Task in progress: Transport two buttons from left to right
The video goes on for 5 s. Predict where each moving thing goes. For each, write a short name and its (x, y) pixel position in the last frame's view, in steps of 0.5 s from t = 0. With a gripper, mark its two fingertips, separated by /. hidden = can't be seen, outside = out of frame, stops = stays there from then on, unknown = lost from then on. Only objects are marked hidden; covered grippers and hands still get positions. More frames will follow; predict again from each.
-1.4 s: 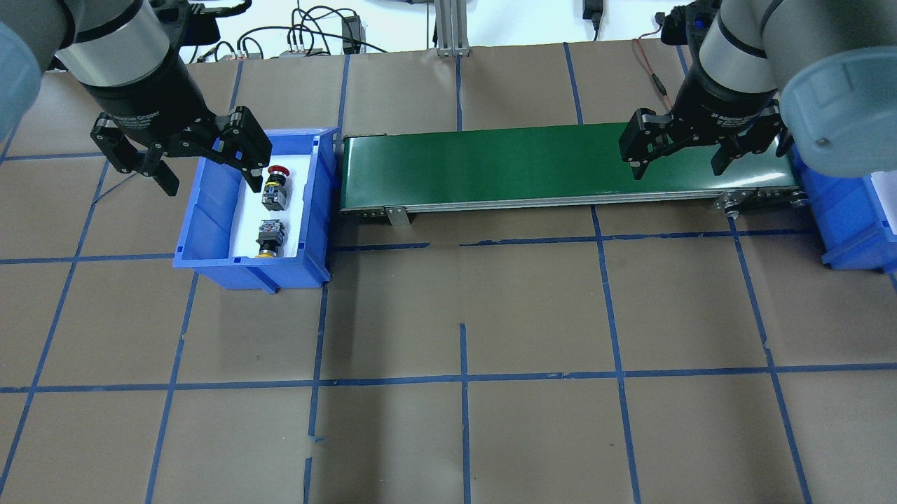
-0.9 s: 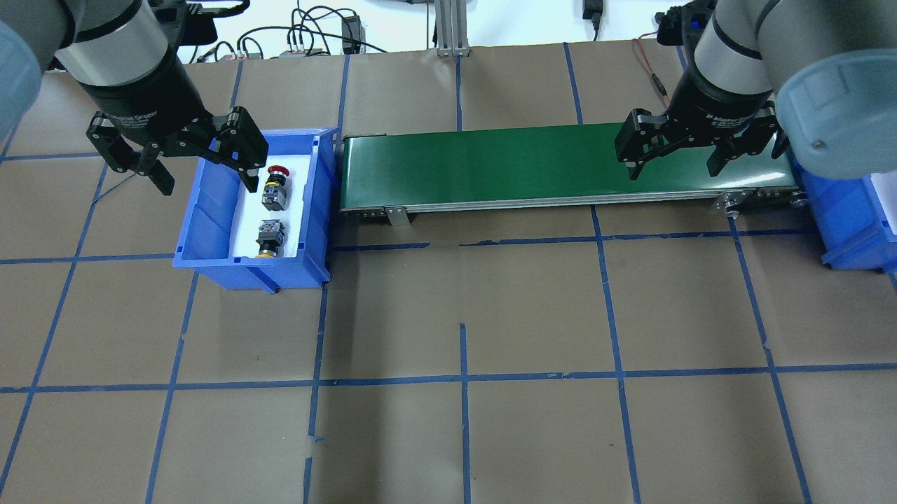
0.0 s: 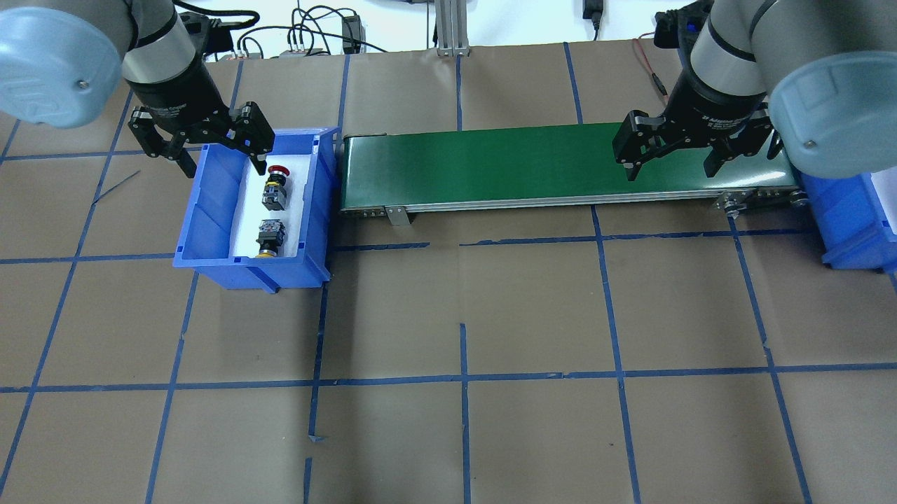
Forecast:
yellow push button: (269, 239) (269, 239) (269, 239) (269, 239) (269, 239) (269, 239) (268, 236) (254, 205) (271, 172) (357, 156) (377, 158)
robot's left gripper: (196, 173)/(260, 170) (214, 179)/(269, 178) (229, 201)/(280, 201) (244, 216)/(293, 215) (250, 224)/(297, 223) (257, 228)/(293, 227) (260, 213)/(281, 213) (246, 174)/(268, 172) (287, 146)/(310, 142) (351, 137)/(372, 134) (373, 142)/(393, 138)

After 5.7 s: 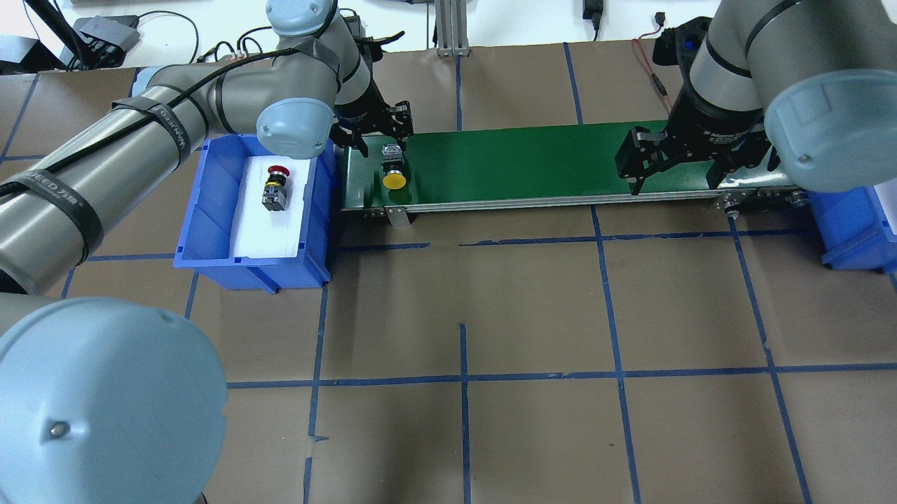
yellow push button: (392, 167) (400, 167) (407, 167) (416, 166) (425, 165) (433, 165) (441, 164) (449, 164) (456, 164) (465, 163) (473, 162)
robot's left gripper: (369, 151)/(399, 145) (349, 143)/(395, 135) (285, 129)/(345, 118) (175, 149)/(247, 140) (180, 165)/(254, 160) (185, 168)/(261, 168) (181, 168)/(256, 167) (170, 170)/(244, 167) (186, 137)/(255, 135) (221, 119)/(277, 115) (239, 148)/(289, 144)

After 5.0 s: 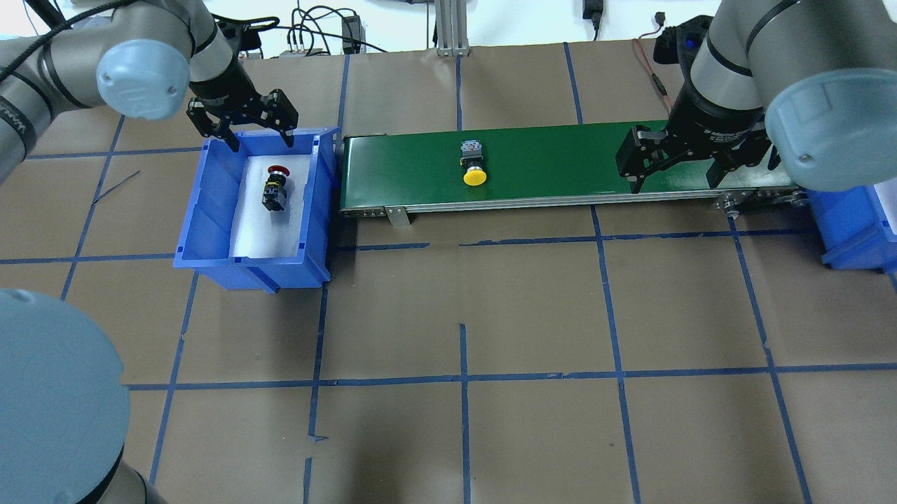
yellow push button: (472, 162) (481, 162) (490, 162) (496, 161) (504, 161) (512, 161) (518, 160) (537, 153) (567, 139) (706, 127) (883, 129)
red push button: (276, 188) (276, 188) (276, 188) (276, 188) (262, 174) (247, 159) (278, 152) (325, 150) (361, 154) (382, 157) (388, 159)
robot's left gripper: (238, 147)/(288, 142) (242, 176)/(290, 172) (251, 191)/(296, 188) (261, 194)/(293, 192) (257, 176)/(274, 175) (242, 159)/(262, 157) (299, 152)/(319, 149) (360, 154)/(378, 151) (372, 159)/(389, 156) (369, 162)/(387, 159) (344, 154)/(389, 149)
robot's right gripper: (636, 188)/(707, 182) (634, 176)/(705, 171) (593, 143)/(657, 140) (533, 126)/(591, 126) (499, 140)/(553, 141) (490, 162)/(541, 164) (495, 169)/(542, 170) (523, 165)/(547, 164) (566, 143)/(584, 143) (714, 115)/(734, 112) outside

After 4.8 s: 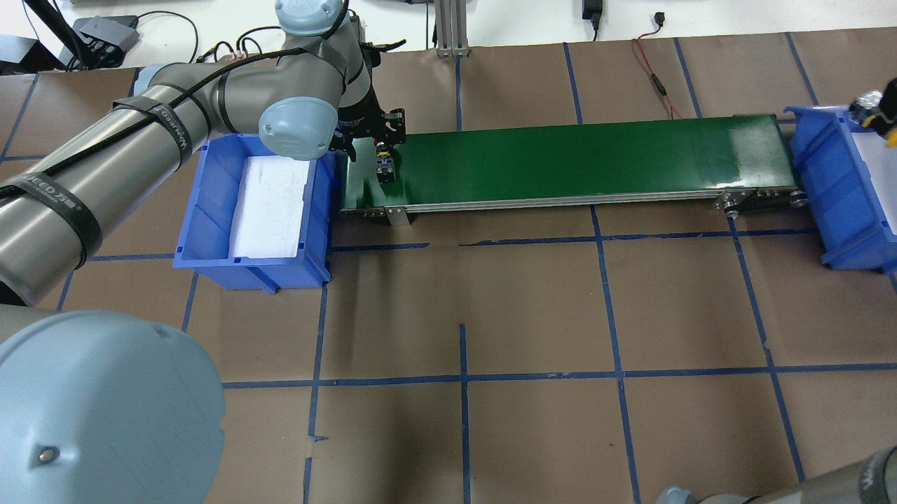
yellow push button: (882, 120) (885, 146) (889, 171) (892, 197) stops
red push button: (385, 160) (392, 159) (398, 159) (404, 158) (415, 157) (424, 157) (432, 157) (440, 157) (448, 156) (456, 155) (464, 155)
robot's left gripper: (356, 156)/(389, 152) (302, 163)/(358, 158) (236, 195)/(305, 188) (190, 189)/(264, 186) (192, 182)/(266, 176) (207, 182)/(282, 177) (189, 183)/(267, 180) (174, 178)/(253, 175) (162, 172)/(241, 167) (167, 163)/(244, 158) (161, 159)/(237, 153)
robot's right gripper: (876, 126)/outside outside outside (894, 203)/outside outside outside (744, 124)/(811, 114) (657, 130)/(724, 123) (651, 132)/(717, 125) (649, 137)/(715, 131) (649, 141)/(715, 134)

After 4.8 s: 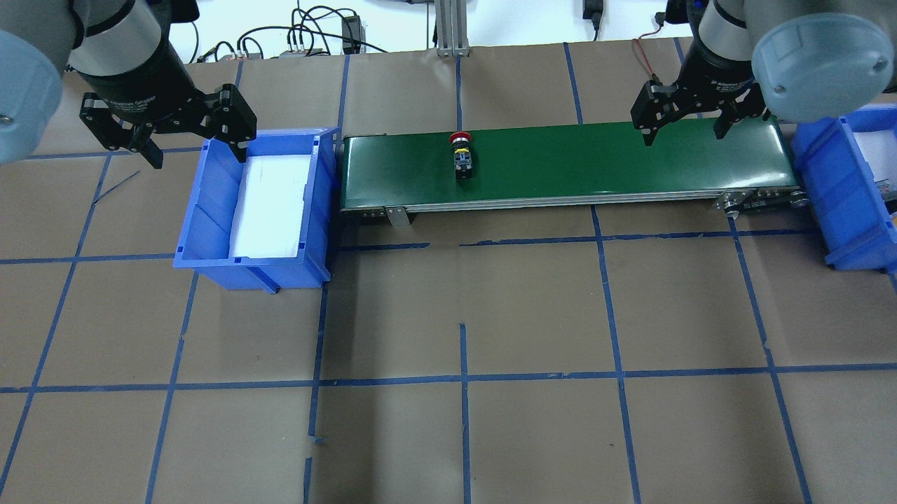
red push button: (461, 155) (470, 154) (477, 154) (484, 154) (494, 154) (501, 154) (508, 153) (511, 149) (581, 121) (643, 99) hidden
robot's left gripper: (164, 161)/(241, 155) (168, 154)/(242, 147) (220, 163)/(290, 157) (154, 174)/(229, 171) (137, 176)/(212, 171) (135, 173)/(210, 168) (121, 172)/(198, 167) (91, 174)/(169, 165) (88, 164)/(165, 156) stops
robot's right gripper: (649, 140)/(715, 133) (648, 145)/(713, 139) (586, 138)/(647, 135) (518, 137)/(574, 137) (491, 149)/(543, 153) (487, 154)/(536, 158) (488, 160)/(534, 165) (499, 166)/(517, 169) (531, 138)/(551, 140) (758, 106)/(782, 104) outside

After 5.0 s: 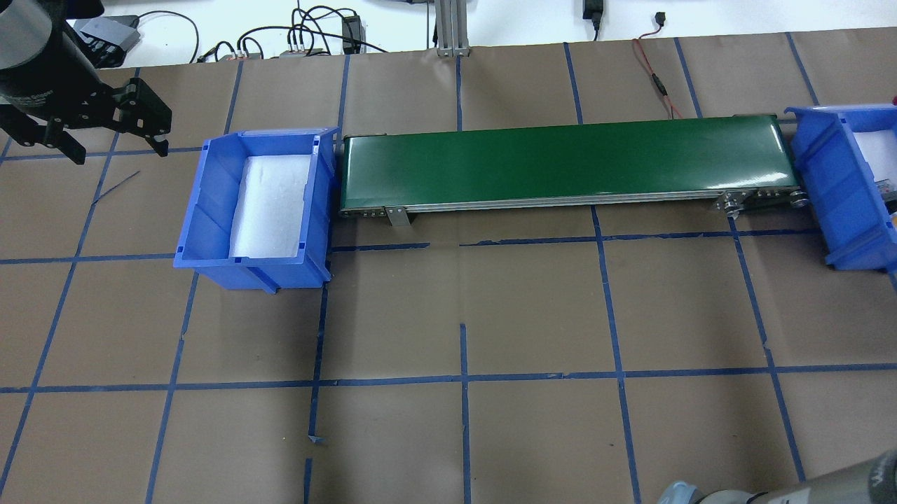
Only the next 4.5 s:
red push button: hidden hidden (893, 151) (883, 150) (874, 152) (871, 156) stops
robot's left gripper: (87, 159)/(163, 152) (88, 164)/(164, 157) (84, 164)/(162, 158) (72, 155)/(153, 147) (76, 165)/(157, 159) (112, 178)/(192, 173) (174, 184)/(249, 185) (188, 188)/(259, 185) (181, 180)/(253, 178) (197, 172)/(266, 171)
robot's right gripper: outside outside outside (889, 162)/outside (880, 161)/outside (868, 162)/outside outside (838, 119)/outside (675, 121)/(748, 120) (616, 136)/(686, 139)

